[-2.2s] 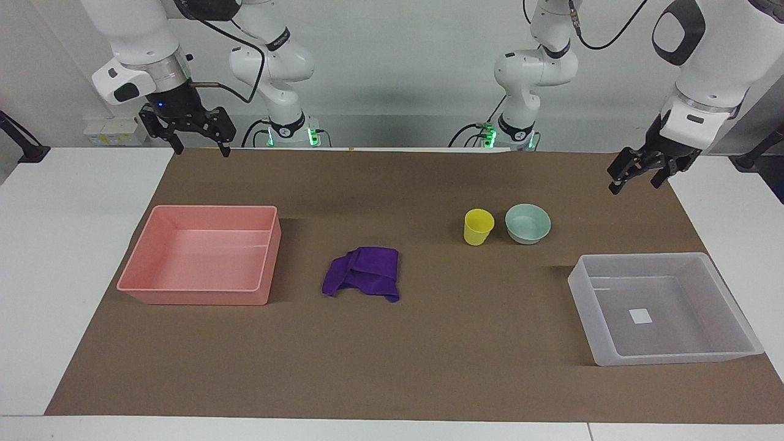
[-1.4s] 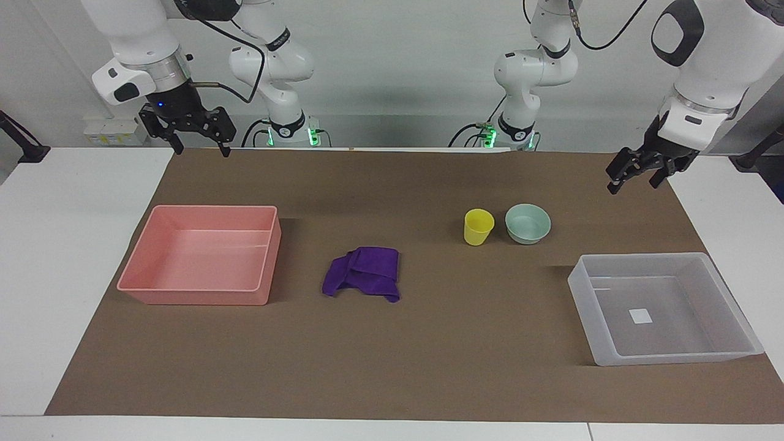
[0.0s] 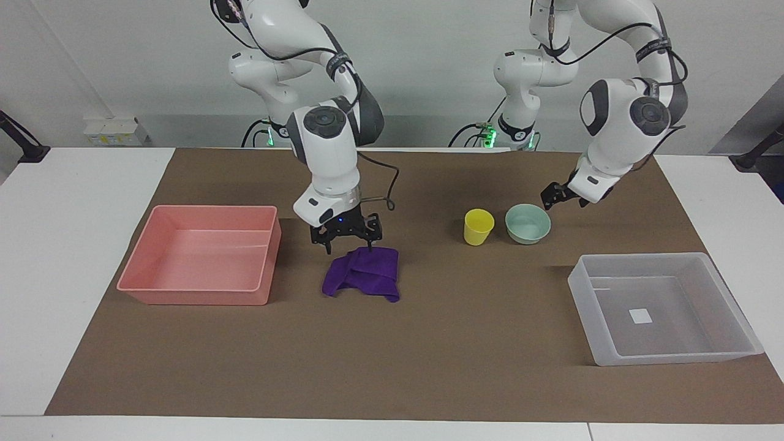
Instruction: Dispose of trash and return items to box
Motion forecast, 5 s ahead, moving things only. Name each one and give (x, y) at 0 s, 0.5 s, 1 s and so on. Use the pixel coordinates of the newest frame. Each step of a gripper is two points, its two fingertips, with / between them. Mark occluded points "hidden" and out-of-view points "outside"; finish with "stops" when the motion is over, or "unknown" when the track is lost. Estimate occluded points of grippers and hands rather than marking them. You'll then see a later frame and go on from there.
purple cloth: (363, 272) (363, 272) (361, 275) (356, 272) (336, 245) (252, 235) (211, 247) (214, 259) stops
pale green bowl: (528, 223) (528, 223) (526, 216) (554, 208) (622, 239) (662, 292) (653, 311) (647, 314) stops
left gripper: (328, 254)/(371, 250) (353, 272)/(396, 269) (358, 276)/(384, 274) (361, 265)/(370, 265) (336, 234)/(344, 234) (249, 224)/(257, 224) (206, 237)/(215, 237) (210, 251)/(220, 250) (202, 252)/(235, 251) (196, 220)/(237, 222) (190, 183)/(235, 189)
right gripper: (546, 208)/(582, 206) (524, 219)/(552, 218) (539, 218)/(545, 216) (569, 209)/(573, 208) (634, 237)/(639, 239) (671, 287)/(676, 290) (660, 304)/(665, 306) (657, 301)/(685, 295) (610, 237)/(648, 234) (548, 224)/(585, 224) (486, 221)/(521, 224)

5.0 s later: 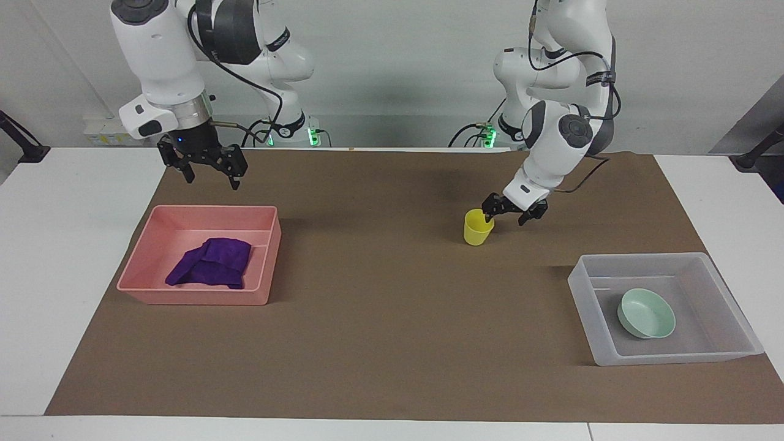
yellow cup: (478, 227) (479, 227) (486, 228) (577, 230) (666, 261) (658, 298) (655, 307) stops
left gripper: (190, 183)/(235, 189) (169, 152)/(216, 158) (178, 157)/(223, 162) (178, 157)/(224, 162) (178, 157)/(224, 162) (178, 157)/(224, 162) (178, 157)/(224, 162) (178, 157)/(224, 162) (176, 156)/(223, 160) stops
right gripper: (486, 221)/(521, 224) (489, 225)/(499, 229) (495, 227)/(500, 227) (585, 224)/(590, 226) (673, 255)/(678, 257) (665, 292)/(670, 293) (660, 298)/(673, 296) (656, 273)/(690, 265) (616, 211)/(659, 205) (598, 194)/(640, 188) (596, 188)/(638, 183)

